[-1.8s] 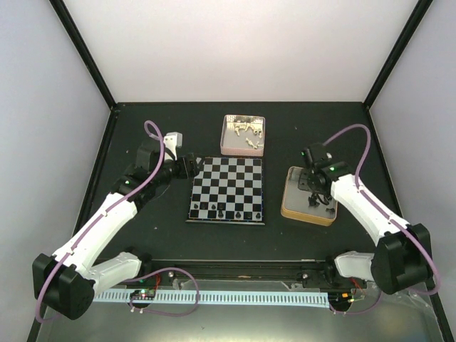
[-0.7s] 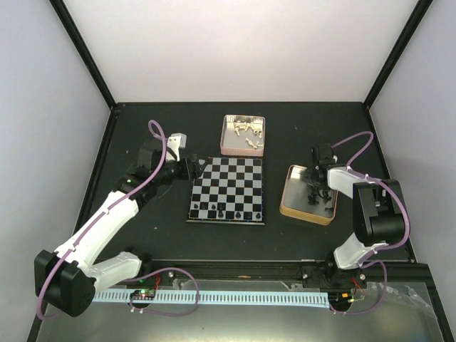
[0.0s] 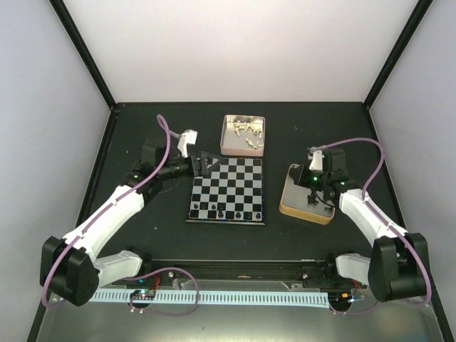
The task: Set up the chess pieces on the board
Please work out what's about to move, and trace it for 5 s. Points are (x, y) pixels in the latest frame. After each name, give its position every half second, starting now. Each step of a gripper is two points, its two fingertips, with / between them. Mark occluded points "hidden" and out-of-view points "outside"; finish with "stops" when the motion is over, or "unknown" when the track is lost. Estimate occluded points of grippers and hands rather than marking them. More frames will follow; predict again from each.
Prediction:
black chess pawn: (291, 174) (254, 173) (243, 175) (238, 173) (241, 166) (242, 159) (240, 158) (242, 165) hidden hidden (231, 207)
left gripper: (221, 157)/(219, 165) (238, 162)/(237, 167) (243, 166)/(242, 171) (244, 165)/(242, 170) (243, 158)/(242, 163) (244, 153)/(242, 158) (243, 151)/(242, 155) (228, 154)/(227, 161) (206, 158)/(205, 168) (189, 159)/(188, 173) (184, 157)/(184, 173)
right gripper: (291, 172)/(292, 177) (253, 172)/(254, 175) (242, 173)/(243, 177) (238, 172)/(238, 176) (241, 165)/(241, 168) (242, 158)/(242, 162) (240, 156)/(240, 160) (242, 164)/(243, 167) (241, 182)/(244, 185) (232, 197)/(236, 200) (227, 204)/(232, 206)

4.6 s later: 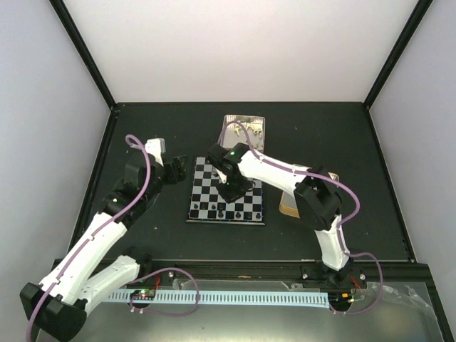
left gripper: (186, 158)/(185, 173) (183, 156)/(183, 173) (182, 156)/(183, 173) (182, 155)/(182, 173) (187, 155)/(185, 171) (192, 154)/(189, 170) (195, 155)/(192, 171) (197, 156)/(194, 171) (201, 159)/(198, 171) (213, 163)/(210, 170) (230, 169)/(228, 175)
right gripper: (226, 199)/(230, 202) (228, 205)/(232, 207) (227, 205)/(233, 207) (225, 201)/(231, 204) (260, 188)/(266, 194) (292, 183)/(298, 189) (299, 184)/(306, 189) (306, 186)/(312, 190) (302, 182)/(306, 186) (292, 175)/(294, 179) (262, 176)/(264, 181)

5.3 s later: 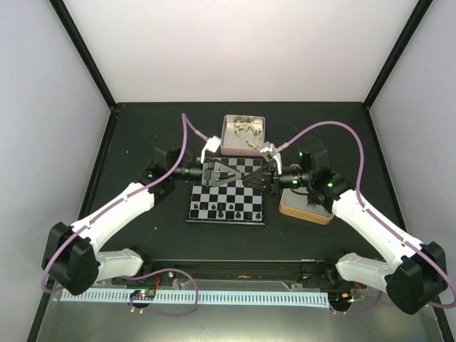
black chess pawn: (242, 178) (240, 178) (239, 180) hidden hidden (239, 207) stops
left gripper: (242, 174)/(241, 178) (241, 176)/(241, 179) (239, 177)/(238, 182) (239, 201)/(234, 206) (240, 203)/(235, 208) (241, 203)/(236, 209) (243, 197)/(237, 205) (245, 191)/(237, 200) (244, 189)/(235, 200) (243, 189)/(234, 200) (234, 181)/(228, 191)
right gripper: (242, 177)/(243, 182) (246, 177)/(247, 182) (252, 177)/(254, 183) (277, 177)/(279, 189) (278, 177)/(279, 190) (280, 179)/(282, 192) (292, 186)/(297, 195) (305, 193)/(312, 199) (306, 192)/(312, 198) (308, 194)/(312, 198) (289, 190)/(293, 194)

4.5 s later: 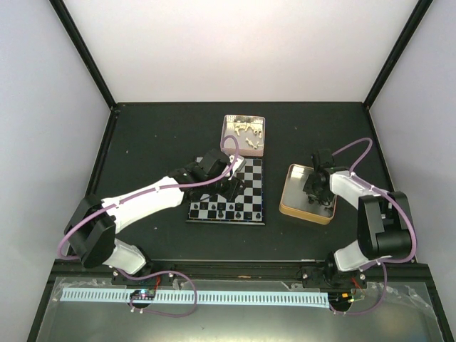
black chess pawn: (311, 197) hidden hidden hidden (247, 208) stops
tall black chess piece: (313, 202) (314, 203) (315, 203) hidden hidden hidden (315, 203) (312, 198) (308, 193) (305, 188) (303, 186)
small black chess piece: (309, 200) (308, 201) (307, 202) (307, 202) (307, 202) (307, 202) (307, 202) (303, 199) (299, 194) (298, 189) (299, 185)
left gripper: (243, 189)/(234, 199) (234, 180)/(227, 191) (222, 173)/(218, 184) (203, 173)/(201, 185) stops
right gripper: (308, 194)/(312, 198) (288, 190)/(292, 193) (267, 190)/(270, 193) (243, 206)/(247, 209) (244, 206)/(248, 209) (245, 196)/(252, 201) (298, 192)/(305, 198) (300, 192)/(308, 198) (300, 189)/(308, 195) (300, 184)/(307, 190) (300, 182)/(306, 188)

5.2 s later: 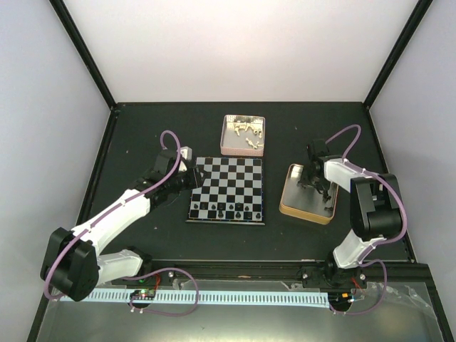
tall black chess piece: (303, 185) hidden hidden (287, 171) (252, 181) (242, 184) (243, 186) (235, 189) hidden hidden hidden
left gripper: (206, 173)/(203, 185) (208, 173)/(205, 184) (211, 173)/(208, 182) (228, 170)/(227, 177) (239, 174)/(238, 179) (244, 177)/(243, 182) (244, 181)/(243, 186) (236, 185)/(234, 190) (230, 203)/(226, 208) (230, 216)/(226, 221) (231, 217)/(226, 223)
right gripper: (300, 182)/(305, 187) (300, 182)/(305, 187) (301, 182)/(304, 187) (286, 169)/(288, 174) (252, 179)/(253, 184) (242, 184)/(243, 188) (242, 187)/(244, 191) (247, 184)/(250, 190) (266, 176)/(268, 187) (274, 174)/(276, 187) (274, 175)/(276, 189)

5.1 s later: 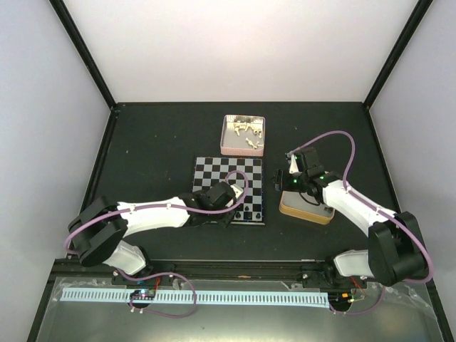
small black chess piece: hidden hidden hidden hidden hidden (313, 199) hidden (263, 175) (240, 185) (238, 187) (233, 185)
left gripper: (232, 217)/(227, 223) (232, 217)/(227, 223) (232, 216)/(226, 224) (230, 208)/(222, 218) (219, 194)/(213, 206) (214, 184)/(209, 197) (217, 182)/(212, 195) (229, 174)/(227, 179) (240, 179)/(239, 184) (239, 182)/(238, 187) (234, 182)/(233, 186)
right gripper: (274, 175)/(276, 189) (274, 175)/(276, 190) (274, 175)/(276, 190) (287, 177)/(288, 189) (300, 188)/(304, 196) (308, 193)/(313, 198) (306, 187)/(309, 191) (267, 174)/(268, 178) (241, 184)/(242, 189) (237, 187)/(238, 191) (241, 184)/(242, 190)

